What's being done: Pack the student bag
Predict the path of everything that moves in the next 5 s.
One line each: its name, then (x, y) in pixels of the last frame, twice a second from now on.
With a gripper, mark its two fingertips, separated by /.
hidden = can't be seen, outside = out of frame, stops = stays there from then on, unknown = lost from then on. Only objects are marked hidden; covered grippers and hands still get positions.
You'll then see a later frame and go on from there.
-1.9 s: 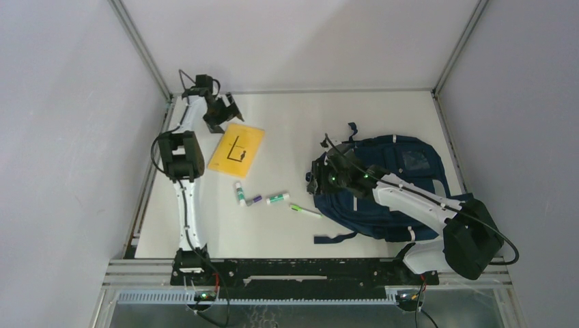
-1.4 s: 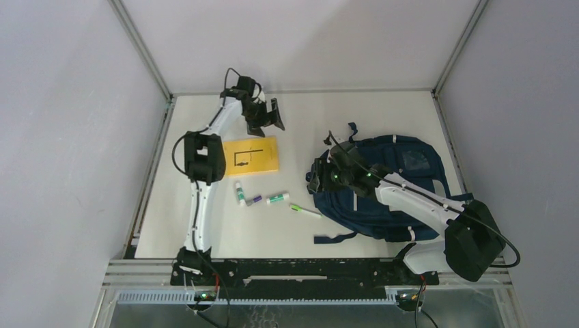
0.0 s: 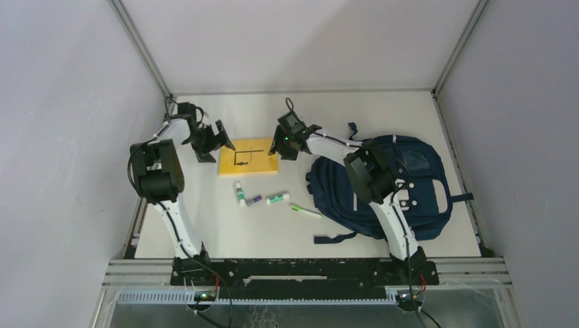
yellow book: (249, 156) (250, 155) (253, 152) (257, 142) (260, 136) (262, 140) (263, 140) (259, 137) (241, 145) (232, 147) (227, 147)
robot's left gripper: (216, 161)/(234, 149) (221, 160)/(237, 148) (225, 155)/(240, 144) (231, 136)/(243, 125) (245, 123)/(252, 114) (266, 142)/(272, 132) (261, 146)/(271, 134) (250, 147)/(263, 134) (244, 152)/(259, 140) (221, 149)/(242, 140) (203, 165)/(218, 148)
robot's right gripper: (271, 153)/(282, 157) (266, 154)/(277, 158) (271, 149)/(281, 154) (273, 147)/(283, 152) (275, 143)/(284, 148) (270, 151)/(279, 156) (271, 153)/(281, 157) (263, 156)/(274, 159) (263, 157)/(274, 160) (262, 156)/(273, 159) (251, 132)/(262, 134)

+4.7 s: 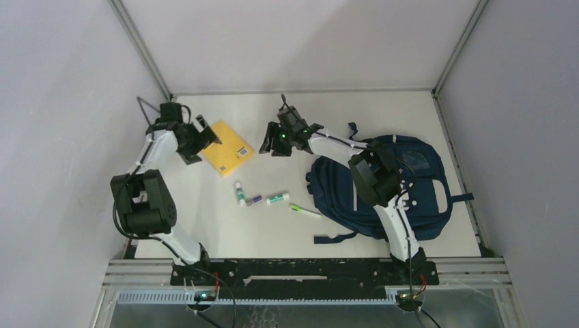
yellow book: (227, 148) (227, 147) (228, 147) (240, 149) (255, 152) (257, 153) (256, 153) (261, 152) stops
robot's left gripper: (203, 159)/(221, 143) (208, 170)/(221, 152) (212, 161)/(226, 145) (225, 158)/(240, 145) (237, 153)/(252, 142) (237, 164)/(254, 153) (234, 168)/(252, 158) (246, 154)/(260, 143) (239, 151)/(255, 140) (241, 165)/(257, 153) (243, 162)/(258, 150)
robot's right gripper: (261, 152)/(271, 154) (249, 135)/(260, 137) (239, 147)/(250, 149) (252, 162)/(261, 165) (258, 168)/(267, 172) (267, 157)/(277, 162) (265, 155)/(275, 160) (262, 156)/(272, 161) (269, 153)/(279, 158) (274, 146)/(285, 151) (270, 146)/(280, 152)

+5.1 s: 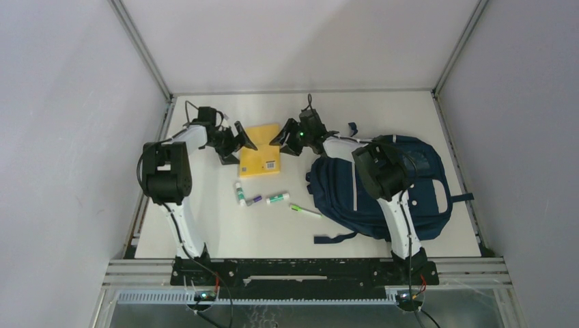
yellow book: (260, 150) (271, 146) (271, 146) (271, 146) (264, 148) (258, 145) (255, 142) (253, 142) (254, 144) stops
robot's left gripper: (243, 162)/(258, 150) (251, 161)/(265, 149) (247, 157)/(262, 146) (241, 158)/(257, 146) (245, 154)/(260, 142) (242, 150)/(257, 137) (246, 148)/(259, 135) (250, 147)/(261, 134) (253, 151)/(263, 137) stops
robot's right gripper: (270, 144)/(278, 150) (248, 134)/(254, 140) (276, 140)/(285, 146) (284, 141)/(295, 145) (272, 148)/(283, 152) (267, 146)/(275, 153) (260, 135)/(267, 142) (250, 132)/(256, 139) (245, 130)/(251, 136) (247, 130)/(254, 137) (256, 132)/(263, 141)

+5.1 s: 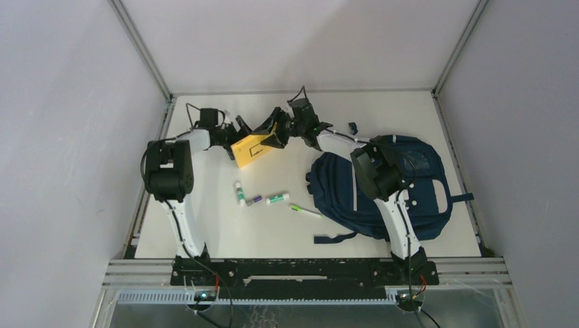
yellow book: (256, 147) (262, 148) (274, 155) (281, 154) (289, 148) (290, 154) (290, 161) (287, 168) (269, 159) (264, 157) (280, 154)
robot's left gripper: (251, 154)/(262, 141) (257, 155)/(269, 143) (260, 161)/(274, 149) (252, 155)/(269, 146) (243, 148)/(265, 166) (267, 164)/(283, 190) (278, 168)/(285, 180) (269, 175)/(270, 177) (242, 153)/(244, 153) (252, 160)/(254, 159) (261, 159)/(263, 159)
robot's right gripper: (256, 133)/(264, 141) (263, 134)/(271, 144) (275, 145)/(281, 152) (283, 153)/(284, 155) (290, 147)/(291, 148) (295, 157)/(296, 159) (289, 162)/(290, 164) (299, 151)/(311, 165) (323, 168)/(341, 170) (319, 173)/(329, 173) (341, 151)/(341, 151)

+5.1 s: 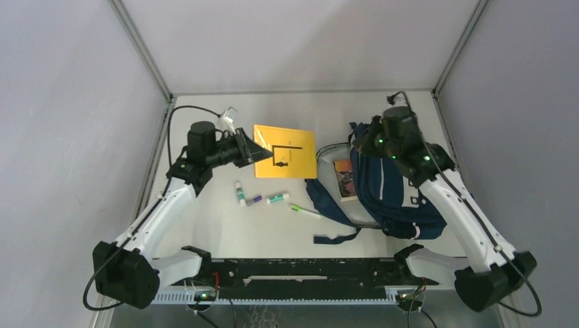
yellow book: (285, 152) (325, 163) (339, 175) (341, 180) (340, 181) (341, 182) (348, 184) hidden hidden hidden hidden
robot's left gripper: (271, 154)/(272, 154) (315, 163)/(316, 162) (340, 176)/(346, 169) (322, 182)/(340, 175) (321, 182)/(338, 177) (318, 183)/(336, 178) (330, 184)/(345, 180) (314, 176)/(329, 174) (264, 176)/(281, 169) (263, 181)/(281, 177) (264, 183)/(282, 180)
robot's right gripper: (353, 143)/(353, 143) (349, 149)/(349, 149) (346, 152)/(346, 152) (345, 153)/(345, 153) (345, 154)/(345, 154) (345, 154)/(345, 154) (345, 154)/(345, 154) (342, 156)/(342, 156) (316, 169)/(326, 172) (328, 167)/(339, 169) (323, 182)/(330, 182)

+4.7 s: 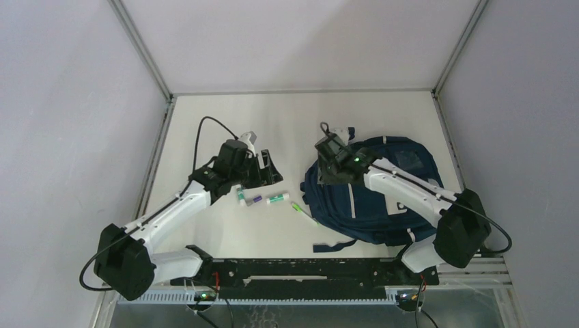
robot's left gripper: (263, 181)/(281, 178) (264, 183)/(282, 180) (265, 183)/(283, 180) (267, 184)/(285, 181) (269, 186)/(287, 183) (270, 187)/(288, 184) (273, 188)/(291, 187) (289, 188)/(305, 189) (314, 190)/(326, 190) (324, 192)/(331, 191) (330, 190)/(330, 190)
robot's right gripper: (322, 178)/(332, 178) (327, 184)/(327, 184) (340, 168)/(340, 168) (333, 178)/(333, 178) (333, 181)/(338, 181) (338, 183)/(338, 183) (345, 175)/(345, 175) (340, 180)/(340, 180) stops

